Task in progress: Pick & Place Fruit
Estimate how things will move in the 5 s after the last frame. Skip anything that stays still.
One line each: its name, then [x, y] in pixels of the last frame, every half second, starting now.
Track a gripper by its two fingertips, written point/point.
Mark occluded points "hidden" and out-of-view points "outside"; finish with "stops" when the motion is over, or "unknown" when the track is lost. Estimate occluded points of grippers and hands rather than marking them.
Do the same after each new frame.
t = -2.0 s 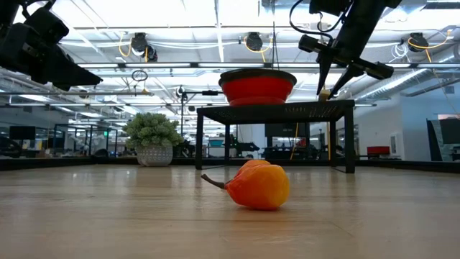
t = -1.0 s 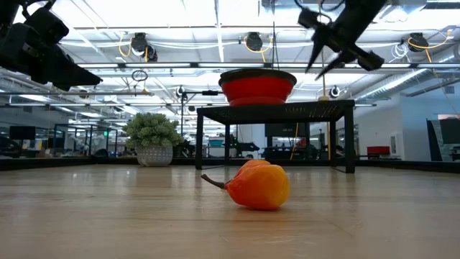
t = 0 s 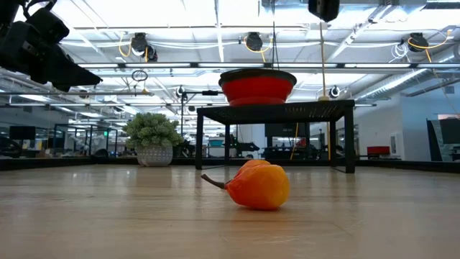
orange-red pear: [255, 175] [255, 175] [255, 175] [255, 175] [255, 175] [255, 175] [255, 175] [257, 128] [259, 70] [261, 12] [266, 8]
robot's right gripper: outside outside [236, 10]/[236, 11] [238, 45]/[236, 67] [245, 126]/[238, 140] [247, 144]/[240, 151] [248, 181]/[241, 181] [245, 182]/[242, 181] [229, 80]/[228, 89] outside/[246, 5] outside/[258, 1]

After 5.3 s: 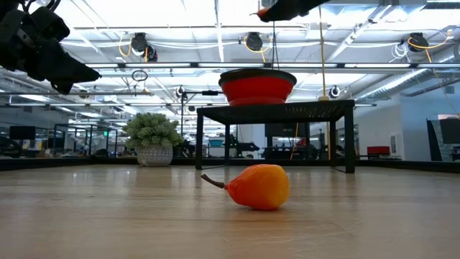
orange-red pear: [269, 14] [270, 18] [267, 17] hidden hidden hidden hidden [269, 36] [273, 47] [264, 57] hidden
robot's right gripper: [262, 16]/[265, 15] [264, 22]/[268, 20] [260, 17]/[265, 24] outside outside outside outside/[257, 6] [262, 38]/[264, 43] [266, 47]/[270, 51] [257, 56]/[261, 60] [267, 72]/[270, 75]

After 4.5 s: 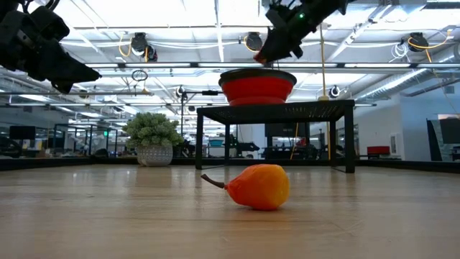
robot's left gripper: [100, 77]/[99, 76] [100, 77]/[99, 76] [100, 77]/[99, 76] [100, 77]/[99, 76] [100, 77]/[99, 76] [99, 77]/[98, 76] [99, 77]/[98, 76] [98, 74]/[96, 73] [88, 47]/[85, 46] stops
robot's right gripper: [257, 56]/[261, 60] [267, 72]/[270, 75] [267, 72]/[270, 76] [262, 58]/[264, 62] [255, 14]/[255, 15] outside outside outside outside/[219, 0] outside/[234, 50] [254, 73]/[242, 106]

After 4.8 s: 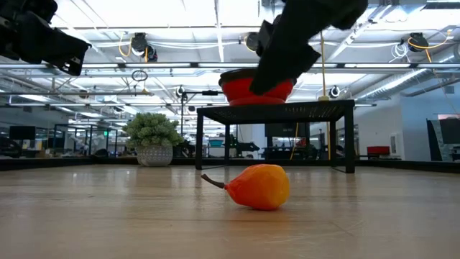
orange-red pear: [257, 187] [257, 187] [257, 187] [257, 187] [254, 186] [228, 67] hidden hidden hidden hidden hidden
robot's left gripper: [87, 47]/[85, 46] [87, 50]/[85, 48] [86, 54]/[84, 53] [87, 55]/[84, 53] [87, 55]/[84, 54] [86, 55]/[84, 54] [86, 55]/[84, 54] [87, 55]/[84, 54] [87, 56]/[84, 54] [95, 61]/[93, 60] [95, 61]/[93, 60]
robot's right gripper: [263, 41]/[248, 81] [244, 115]/[235, 138] [249, 135]/[239, 152] [246, 194]/[236, 197] [258, 203]/[248, 201] [218, 61]/[214, 76] outside outside outside outside outside

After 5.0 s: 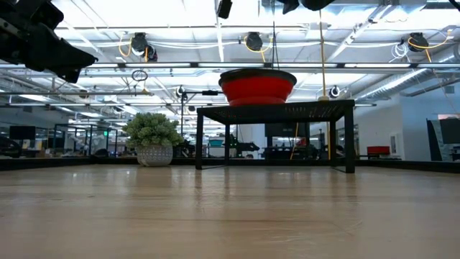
orange-red pear: hidden hidden [264, 44] [272, 63] hidden hidden hidden hidden hidden hidden hidden
robot's right gripper: outside outside/[220, 5] [262, 50]/[266, 51] [266, 70]/[270, 71] [265, 82]/[269, 83] [260, 74]/[265, 75] [250, 37]/[250, 37] [249, 12]/[249, 12] [264, 14]/[264, 14] [315, 27]/[315, 27] [345, 32]/[345, 32]

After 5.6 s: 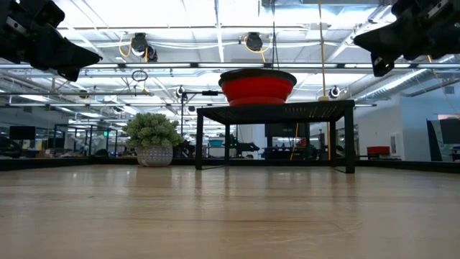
robot's right gripper: [354, 40]/[354, 40] [360, 41]/[360, 41] [357, 40]/[357, 40] [348, 60]/[348, 60] [351, 91]/[351, 91] [351, 92]/[351, 92] [350, 89]/[350, 89] [349, 84]/[349, 84] stops

